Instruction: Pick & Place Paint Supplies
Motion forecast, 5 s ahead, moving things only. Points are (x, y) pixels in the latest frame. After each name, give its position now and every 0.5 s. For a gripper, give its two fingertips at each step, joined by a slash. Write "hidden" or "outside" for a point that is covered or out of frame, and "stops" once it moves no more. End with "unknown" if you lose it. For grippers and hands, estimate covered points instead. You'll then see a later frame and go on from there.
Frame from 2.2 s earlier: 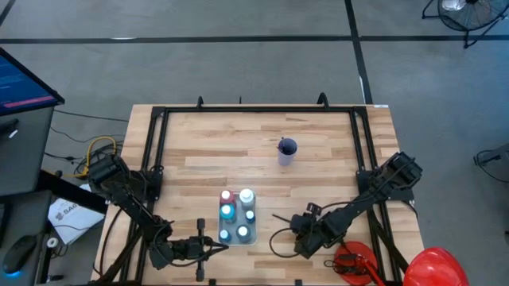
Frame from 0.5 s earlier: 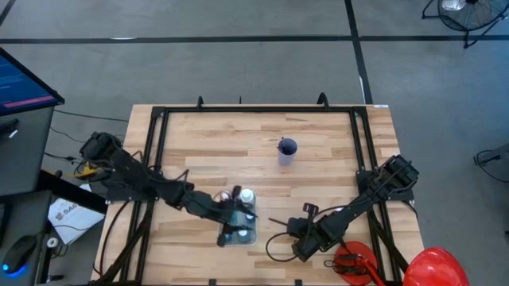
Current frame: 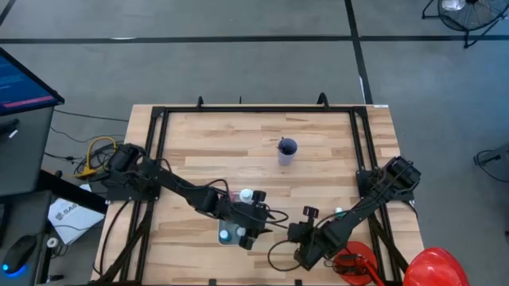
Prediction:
thin black paintbrush: (284, 227) (282, 225) (281, 218) (278, 218) (278, 218) (278, 217) (275, 207) (264, 198) (241, 196) (222, 207) (218, 214)
robot's left gripper: (276, 219)/(273, 229) (274, 220)/(271, 230) (275, 214)/(272, 224) (273, 211)/(271, 220) (273, 213)/(272, 219) (273, 215)/(272, 216) (273, 208)/(273, 209) (259, 194)/(259, 194) (238, 198)/(238, 198) (222, 207)/(222, 207) (215, 215)/(215, 215)
robot's right gripper: (293, 229)/(293, 229) (293, 227)/(293, 227) (291, 220)/(291, 220) (288, 220)/(288, 220) (288, 220)/(288, 220) (287, 221)/(288, 218) (280, 225)/(285, 211) (283, 231)/(288, 217) (276, 247)/(280, 231) (245, 256)/(243, 235) (258, 200)/(254, 181)

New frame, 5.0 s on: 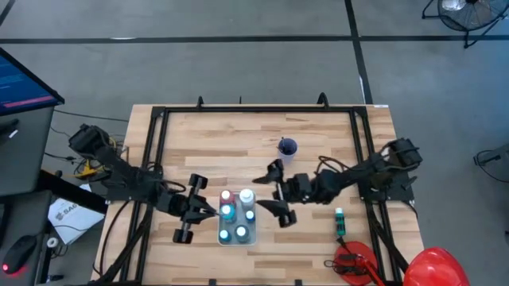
thin black paintbrush: (218, 214) (223, 207) (227, 202) (229, 201) (229, 199) (227, 195) (240, 175) (258, 151) (288, 137) (284, 141) (284, 143)
robot's left gripper: (215, 215)/(215, 215) (228, 208)/(228, 208) (228, 206)/(228, 206) (229, 206)/(229, 206) (229, 205)/(229, 206) (233, 197)/(231, 206) (225, 181)/(227, 204) stops
robot's right gripper: (258, 200)/(254, 181) (233, 210)/(231, 190) (234, 215)/(231, 193) (232, 207)/(230, 188) (231, 200)/(231, 196) (230, 196)/(230, 195) (244, 168)/(244, 168) (256, 147)/(256, 147) (288, 134)/(288, 134) (286, 139)/(286, 138) (287, 139)/(290, 138)

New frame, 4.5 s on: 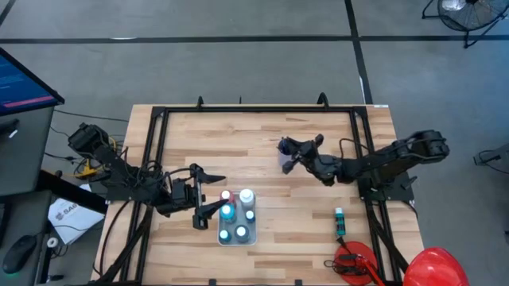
robot's right gripper: (286, 139)/(286, 138) (287, 139)/(290, 138) (285, 146)/(290, 142) (294, 161)/(298, 155) (292, 204)/(291, 198) (313, 224)/(316, 222) (344, 245)/(349, 243) (344, 233)/(355, 230) (337, 232)/(350, 227) (335, 232)/(348, 226) (337, 232)/(344, 228)

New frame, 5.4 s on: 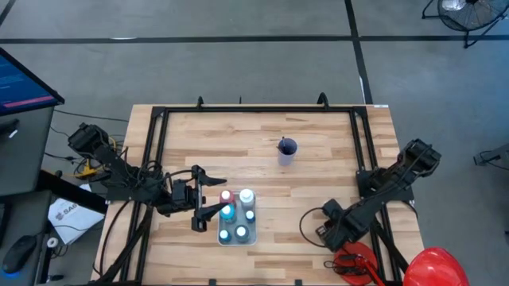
green paint bottle with white cap: hidden (309, 209) (285, 207) (275, 209) (265, 211) (253, 214) (251, 211) (248, 212) stops
robot's left gripper: (227, 182)/(228, 204) (227, 182)/(229, 204) (229, 191)/(227, 213) (242, 192)/(237, 212) (259, 207)/(252, 228) (259, 206)/(253, 227) (258, 207)/(252, 228) (258, 207)/(253, 227) (257, 212)/(254, 222) (257, 213)/(254, 221) (256, 218)/(253, 225)
robot's right gripper: (330, 225)/(336, 221) (309, 220)/(313, 215) (284, 220)/(287, 212) (270, 220)/(273, 212) (261, 223)/(263, 214) (249, 224)/(251, 215) (246, 222)/(248, 214) (242, 222)/(245, 214) (241, 219)/(243, 211) (241, 222)/(244, 211) (248, 237)/(252, 217)

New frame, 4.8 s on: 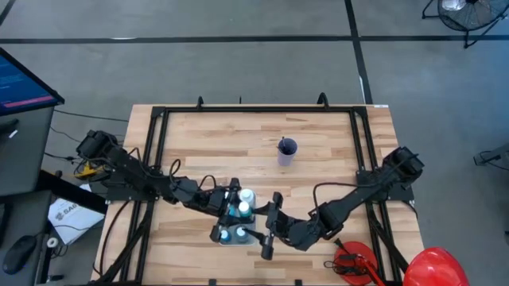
robot's right gripper: (242, 228)/(247, 212) (258, 230)/(262, 210) (251, 211)/(257, 193) (251, 212)/(258, 193) (252, 225)/(260, 198) (246, 221)/(252, 195) (248, 222)/(252, 199) (241, 226)/(245, 203) (242, 222)/(245, 202) (243, 222)/(246, 202) (240, 225)/(243, 206)

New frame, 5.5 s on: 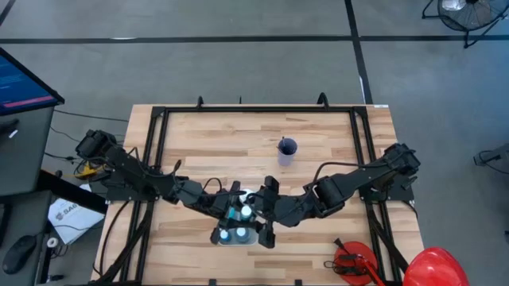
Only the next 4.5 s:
green paint bottle with white cap: (246, 215) (247, 214) (246, 216) (246, 215) (247, 214) (247, 214) (247, 214) (249, 215) (255, 218) (262, 222)
robot's left gripper: (257, 217)/(254, 225) (257, 217)/(254, 225) (257, 218)/(254, 226) (257, 218)/(254, 226) (257, 218)/(254, 225) (257, 218)/(254, 226) (257, 218)/(254, 226) (257, 217)/(254, 226) (257, 209)/(252, 227) (234, 216)/(225, 236)
robot's right gripper: (241, 222)/(244, 203) (243, 214)/(244, 206) (245, 223)/(247, 205) (243, 224)/(245, 205) (242, 221)/(244, 205) (242, 219)/(244, 208) (242, 218)/(244, 209) (244, 218)/(245, 209) (251, 221)/(252, 212) (257, 223)/(259, 214)

